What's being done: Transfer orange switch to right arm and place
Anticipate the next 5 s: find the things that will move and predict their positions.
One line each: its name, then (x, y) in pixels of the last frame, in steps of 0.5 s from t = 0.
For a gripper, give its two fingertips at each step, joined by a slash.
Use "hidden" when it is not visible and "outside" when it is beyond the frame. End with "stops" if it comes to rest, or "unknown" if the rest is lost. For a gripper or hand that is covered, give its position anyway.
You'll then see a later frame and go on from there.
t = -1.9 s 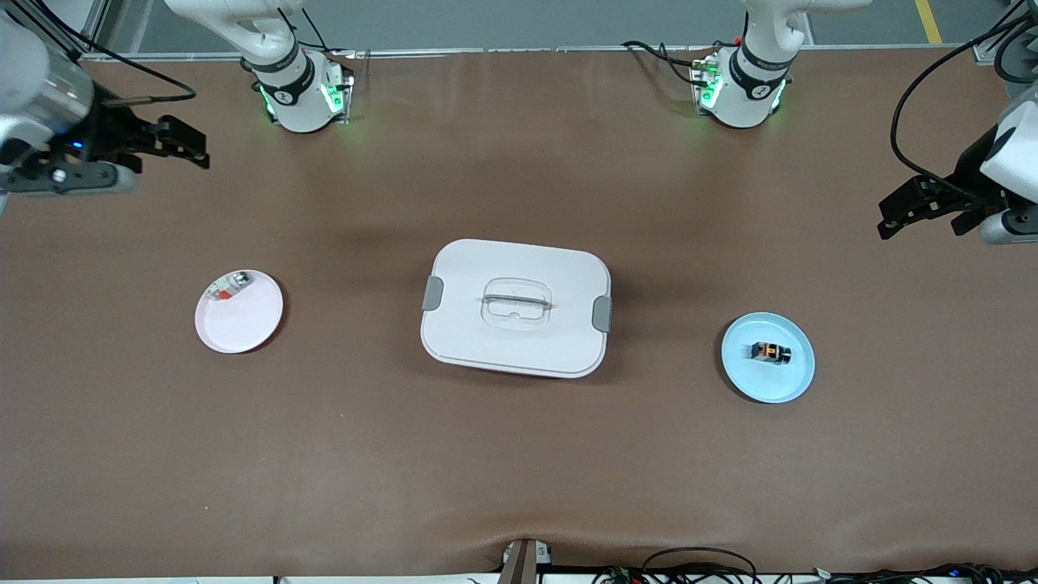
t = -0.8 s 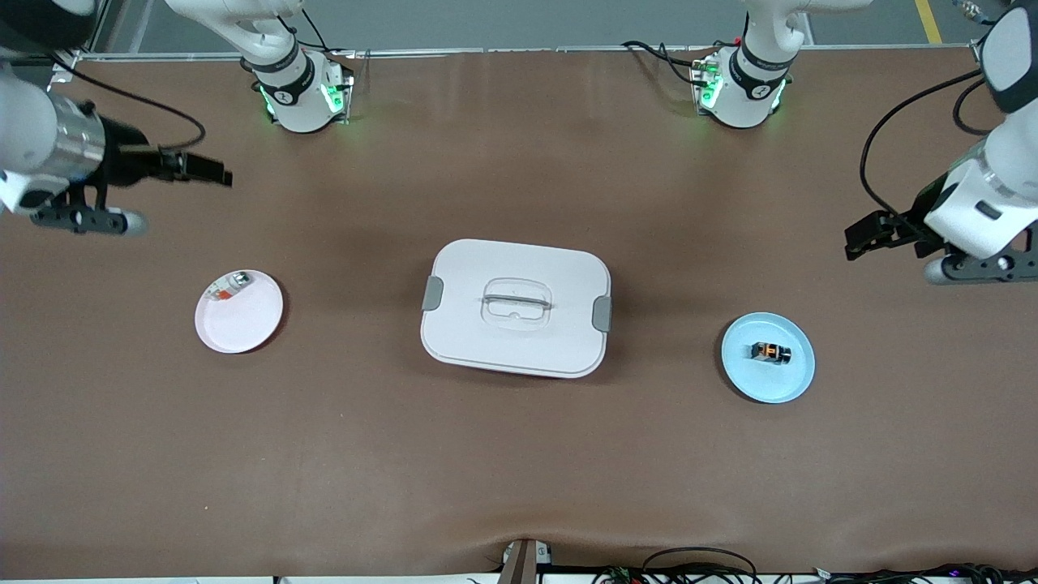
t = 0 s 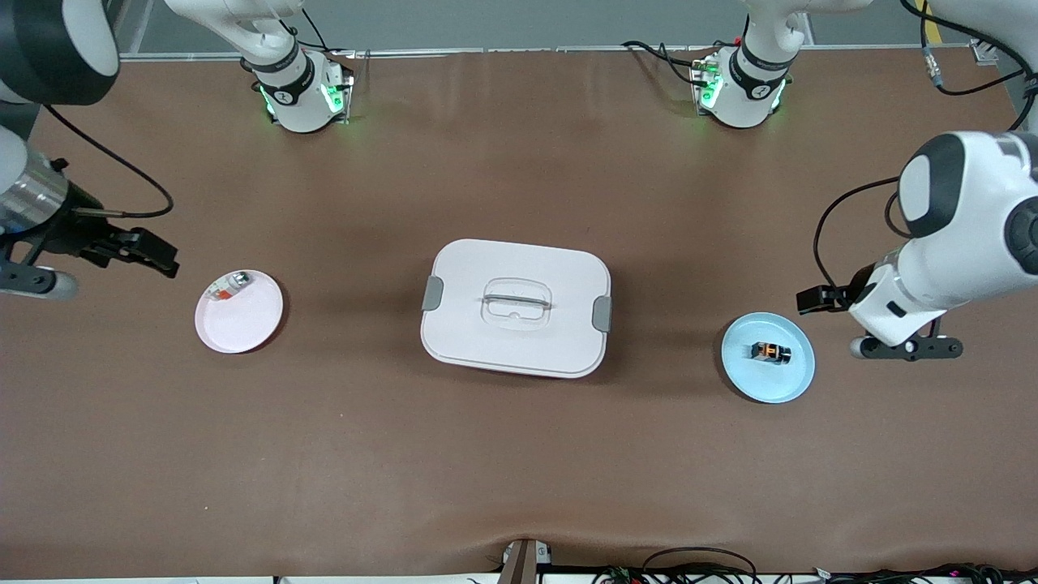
orange and black switch: (772, 352) (772, 352) (772, 352) (772, 352) (772, 352) (772, 352) (772, 352) (772, 352) (772, 352) (772, 351) (781, 319)
robot's left gripper: (803, 310)/(858, 310) (779, 326)/(829, 329) (768, 342)/(814, 346) (761, 346)/(807, 351) (756, 348)/(801, 353) (753, 349)/(797, 355) (752, 351)/(795, 357) (754, 353)/(790, 357) (754, 353)/(786, 358) (759, 355)/(792, 359) (781, 330)/(815, 330)
robot's right gripper: (111, 262)/(173, 271) (107, 268)/(165, 278) (139, 279)/(196, 289) (107, 265)/(165, 279) (95, 209)/(152, 226) (57, 174)/(110, 193) (50, 194)/(103, 212) (50, 206)/(103, 224) (50, 207)/(103, 225) (54, 211)/(113, 228) (84, 214)/(140, 231)

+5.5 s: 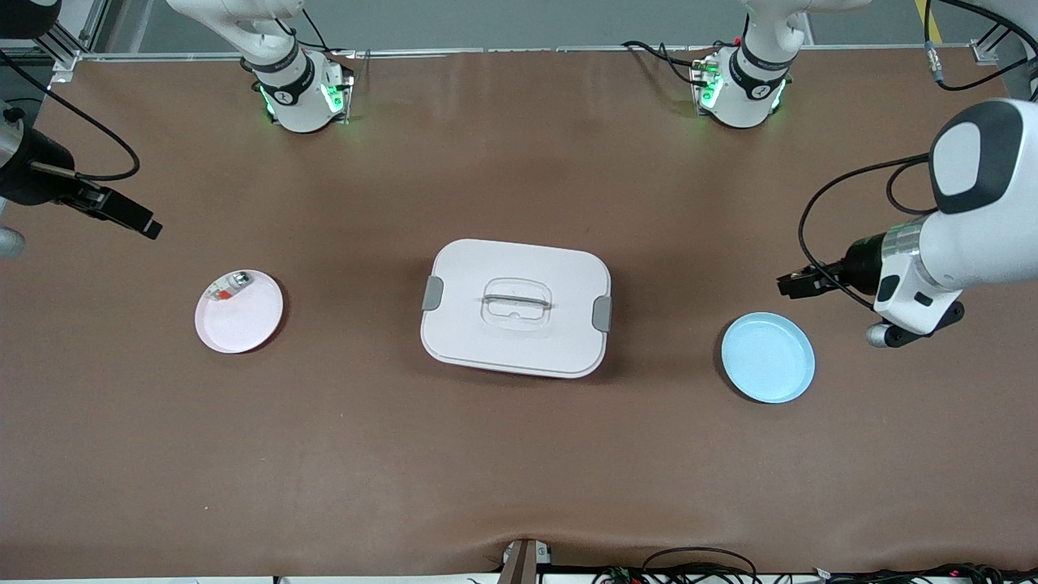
orange and black switch: (790, 286) (730, 266) (644, 271) (554, 283) (510, 285) (490, 284) (492, 286) (493, 288) (487, 286) (480, 281) (472, 273)
robot's left gripper: (781, 288)/(814, 274) (718, 277)/(737, 243) (648, 288)/(654, 244) (544, 300)/(544, 255) (498, 301)/(498, 260) (488, 299)/(490, 258) (489, 299)/(490, 259) (490, 303)/(491, 263) (487, 301)/(489, 261) (478, 295)/(481, 255) (469, 286)/(473, 247)
robot's right gripper: (102, 213)/(157, 232) (98, 218)/(157, 230) (98, 222)/(158, 229) (93, 248)/(153, 254) (116, 228)/(175, 233) (146, 259)/(205, 262) (204, 253)/(249, 258) (314, 280)/(353, 278) (397, 281)/(437, 274) (433, 273)/(473, 264) (448, 267)/(488, 256)

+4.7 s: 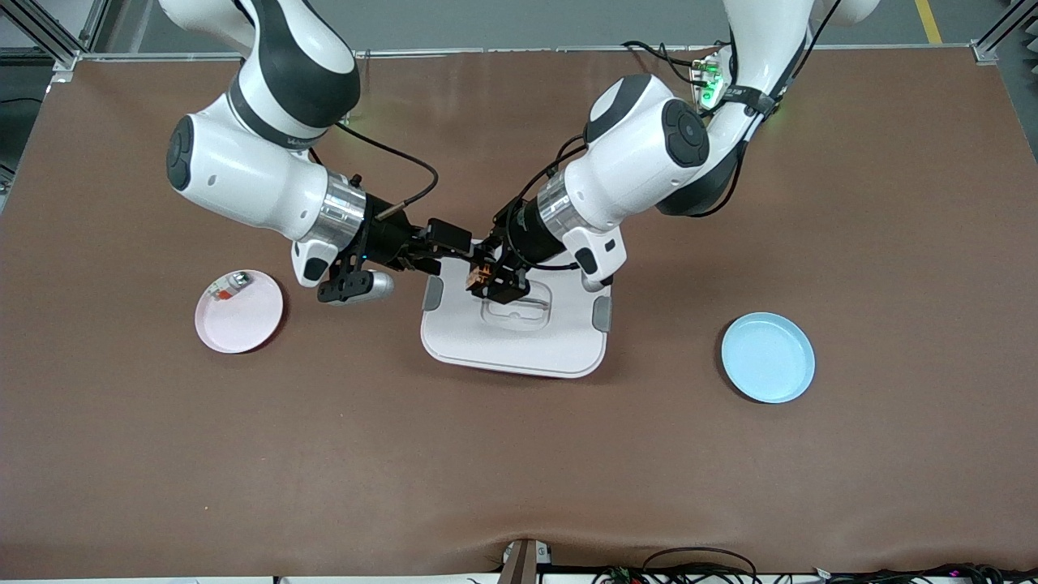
orange and black switch: (478, 279) (469, 271) (465, 269) (464, 268) (464, 268) (465, 273) (417, 287) (332, 304) (264, 311) (245, 308) hidden
robot's left gripper: (476, 292)/(479, 253) (468, 286)/(472, 246) (463, 279)/(468, 240) (464, 280)/(468, 241) (463, 281)/(467, 242) (466, 284)/(472, 241) (478, 297)/(484, 246) (534, 334)/(535, 281) (611, 358)/(617, 309) (679, 338)/(696, 298) (757, 326)/(798, 313)
robot's right gripper: (441, 269)/(482, 259) (449, 269)/(490, 255) (452, 277)/(492, 260) (459, 278)/(493, 264) (471, 277)/(490, 268) (470, 280)/(489, 269) (427, 303)/(445, 286) (329, 319)/(345, 300) (253, 328)/(266, 308) (225, 315)/(238, 295) (227, 307)/(240, 287)

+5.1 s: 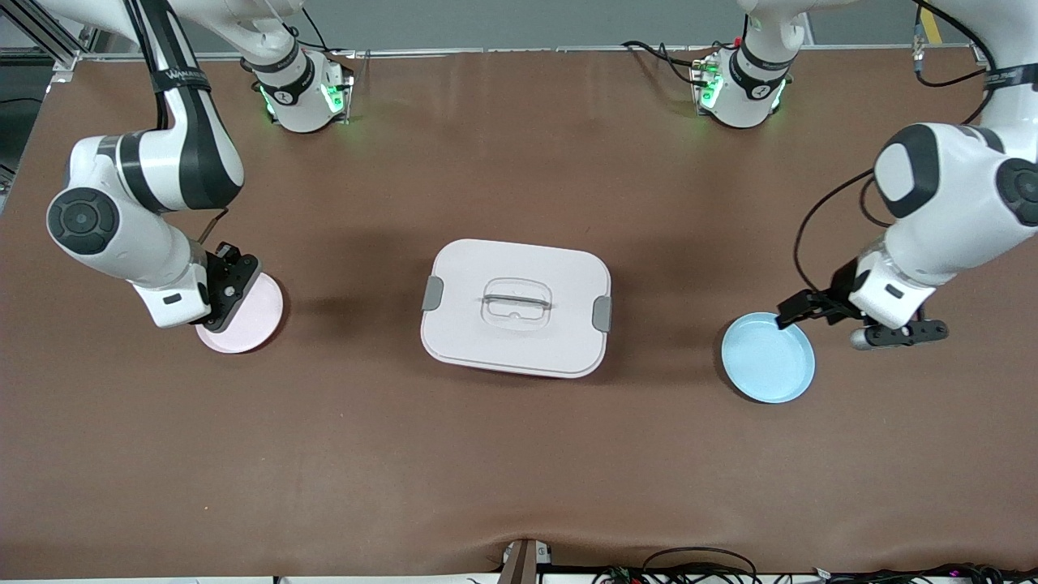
orange and black switch: hidden hidden (214, 311) (218, 314) (222, 314) (227, 313) (232, 313) (237, 313) stops
robot's left gripper: (782, 325)/(828, 321) (860, 306)/(918, 307) (897, 291)/(960, 291) (888, 288)/(952, 289) (875, 288)/(942, 290) (878, 282)/(944, 280) (895, 243)/(963, 240) (883, 237)/(951, 235) (886, 237)/(954, 235) (883, 243)/(951, 241) (877, 236)/(944, 234)
robot's right gripper: (227, 306)/(239, 286) (234, 311)/(244, 292) (222, 316)/(231, 296) (231, 319)/(239, 300) (238, 314)/(245, 296) (240, 315)/(245, 298) (244, 321)/(250, 304) (246, 324)/(252, 307) (234, 336)/(247, 298) (200, 316)/(219, 278) (165, 271)/(201, 241)

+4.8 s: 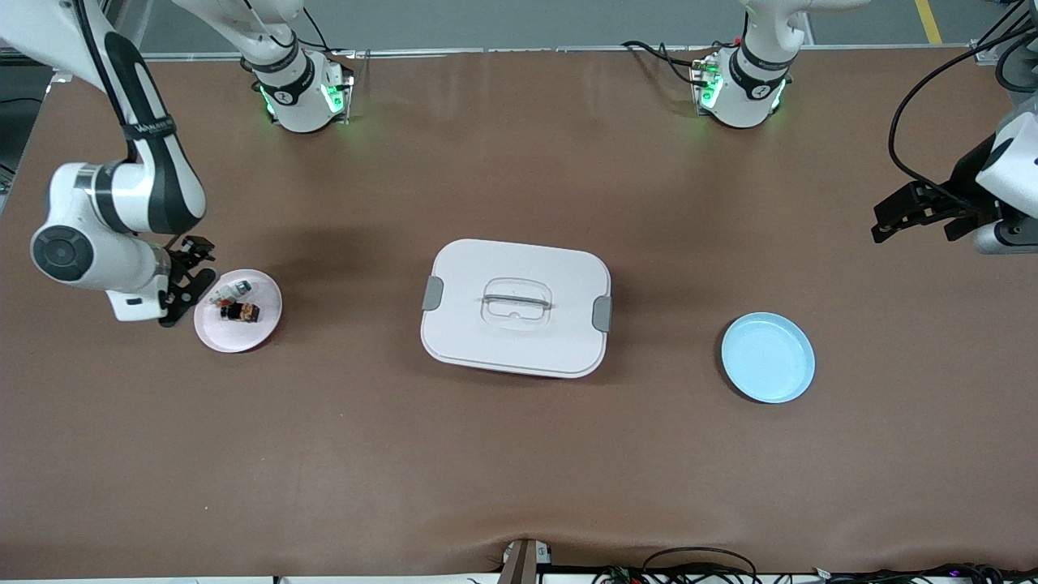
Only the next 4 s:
robot's right gripper: (179, 293)/(208, 258) (156, 244)/(196, 217) (193, 229)/(241, 212) (159, 221)/(213, 211) (134, 207)/(189, 199) (118, 209)/(177, 195) (129, 202)/(191, 194) (142, 198)/(204, 192) (151, 203)/(210, 196)

